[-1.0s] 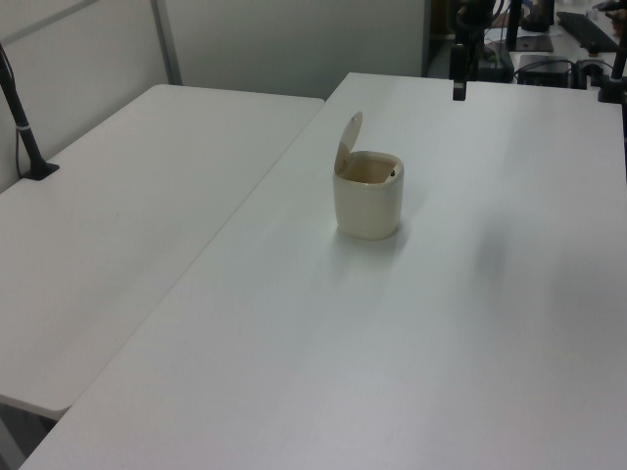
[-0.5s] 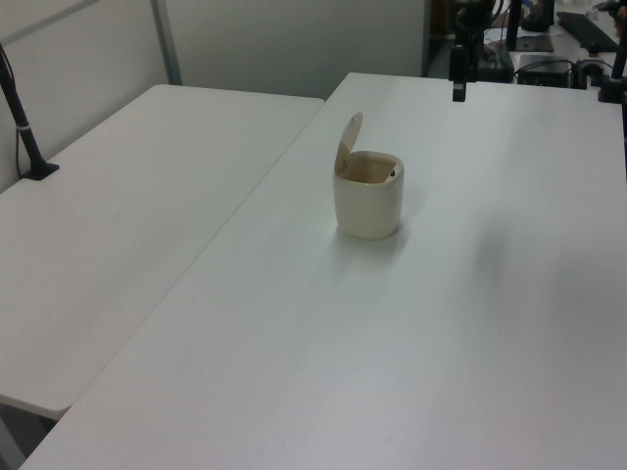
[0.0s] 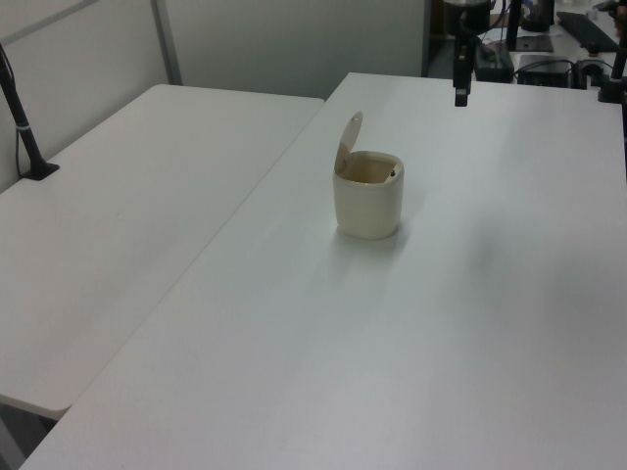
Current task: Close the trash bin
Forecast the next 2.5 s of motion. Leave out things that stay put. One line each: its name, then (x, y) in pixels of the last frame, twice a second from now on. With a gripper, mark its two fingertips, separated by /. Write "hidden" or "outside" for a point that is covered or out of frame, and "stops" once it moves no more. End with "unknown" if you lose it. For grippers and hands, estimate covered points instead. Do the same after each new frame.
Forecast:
cream trash bin lid: (348, 143) (348, 143) (348, 143) (353, 144) (364, 159) (366, 167)
gripper: (465, 93)/(461, 105) (402, 101)/(401, 101) (334, 106)/(334, 107) (349, 131)/(349, 131) (373, 152)/(373, 152) (382, 168)/(382, 169)

